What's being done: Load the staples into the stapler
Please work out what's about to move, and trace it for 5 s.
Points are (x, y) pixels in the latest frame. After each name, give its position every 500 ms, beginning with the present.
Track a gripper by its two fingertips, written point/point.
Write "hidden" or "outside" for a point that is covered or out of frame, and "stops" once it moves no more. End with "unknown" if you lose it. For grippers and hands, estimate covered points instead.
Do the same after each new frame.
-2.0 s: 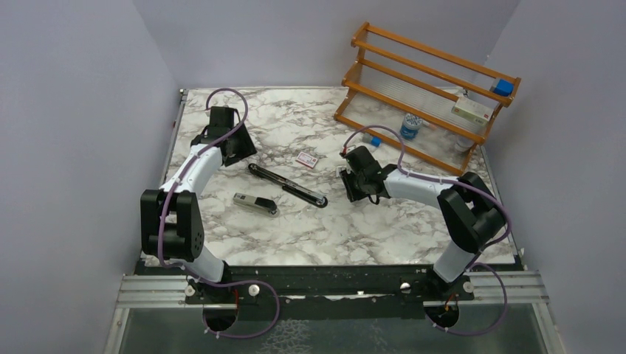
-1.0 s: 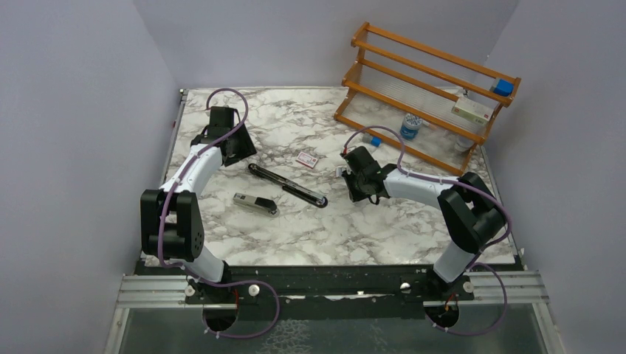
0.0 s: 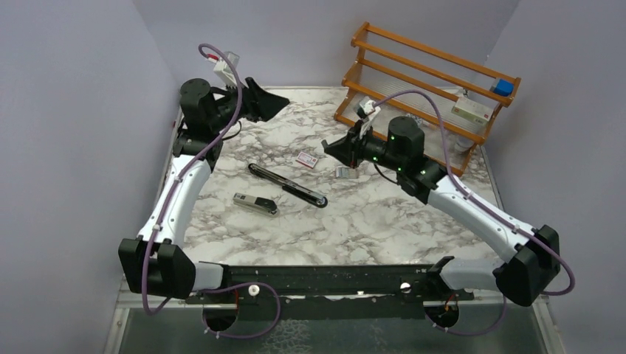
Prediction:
silver staple strip: (324, 144) (332, 131) (336, 141) (338, 146) (338, 146) (338, 146) (338, 146) (339, 142) hidden hidden hidden
robot's left gripper: (277, 97)/(289, 99) (320, 107)/(325, 129) (320, 109)/(323, 138) (334, 127)/(334, 143) (337, 131)/(337, 148) (339, 135)/(339, 147) (341, 139)/(340, 143) (344, 139)/(344, 143) (341, 129)/(342, 132) (337, 195)/(338, 198) (317, 224)/(318, 226)
robot's right gripper: (326, 148)/(328, 147) (333, 134)/(333, 132) (338, 144)/(338, 142) (339, 147)/(339, 144) (338, 147)/(338, 145) (336, 147)/(336, 144) (336, 147)/(336, 144) (344, 156)/(346, 131) (396, 91)/(420, 89) (385, 138)/(404, 141) (387, 133)/(404, 136)

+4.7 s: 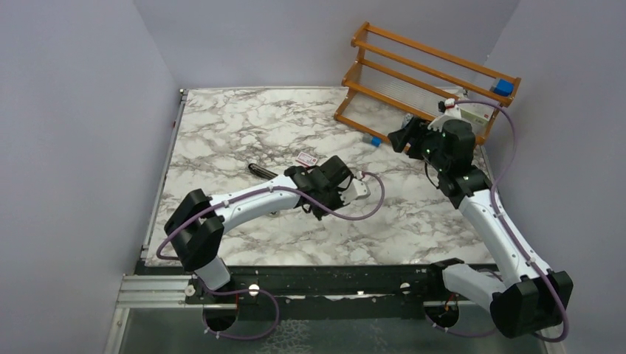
robot's left gripper: (326, 211)/(327, 214) (318, 225)/(318, 228) (318, 220)/(319, 230) (327, 200)/(330, 214) (275, 124)/(298, 133) (235, 136)/(257, 132) (236, 141)/(258, 137) stops
robot's right gripper: (390, 135)/(407, 138) (384, 135)/(400, 137) (380, 137)/(396, 140) (381, 139)/(397, 138) (351, 157)/(364, 146) (314, 221)/(314, 202) (316, 230)/(315, 217) (313, 227)/(313, 223) (309, 222)/(309, 220) (298, 214)/(299, 212) (294, 217)/(298, 208)

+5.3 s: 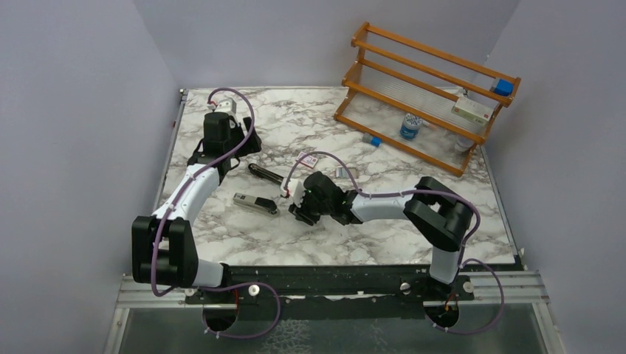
robot's left gripper: (239, 144)/(260, 140) (239, 145)/(260, 141) (241, 146)/(262, 142) (241, 146)/(262, 142) (242, 146)/(262, 141) (242, 146)/(262, 141) (242, 146)/(262, 142) (239, 147)/(259, 142) (233, 153)/(252, 142) (237, 162)/(253, 149) (243, 170)/(260, 158)
robot's right gripper: (297, 218)/(300, 209) (299, 218)/(301, 211) (300, 218)/(302, 212) (298, 216)/(300, 212) (298, 218)/(300, 212) (296, 217)/(298, 212) (297, 215)/(298, 213) (296, 214)/(297, 212) (306, 184)/(307, 181) stops

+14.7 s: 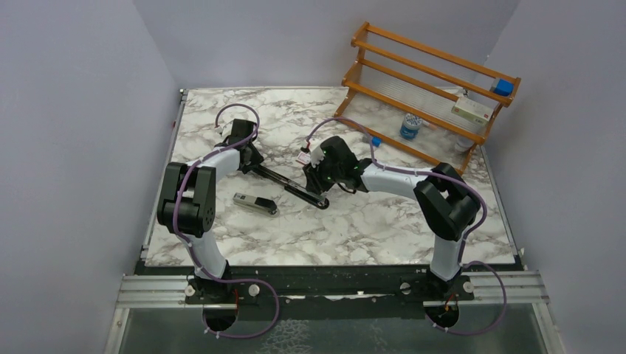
silver staple strip: (310, 193) (308, 191) (306, 191) (306, 191) (306, 191) (306, 191) (304, 188) (299, 185) (298, 185) (296, 184) (292, 182)
robot's left gripper: (252, 167)/(259, 162) (252, 167)/(259, 162) (252, 167)/(259, 163) (252, 167)/(259, 163) (252, 168)/(259, 163) (252, 169)/(262, 163) (246, 175)/(263, 157) (263, 178)/(272, 157) (269, 168)/(275, 148) (265, 159)/(269, 145) (263, 159)/(270, 148)
robot's right gripper: (306, 189)/(312, 184) (309, 193)/(314, 187) (312, 194)/(318, 188) (307, 187)/(315, 178) (314, 201)/(322, 190) (317, 199)/(319, 197) (313, 197)/(315, 195) (304, 194)/(306, 192) (303, 194)/(305, 192) (302, 193)/(304, 190) (297, 191)/(299, 188)

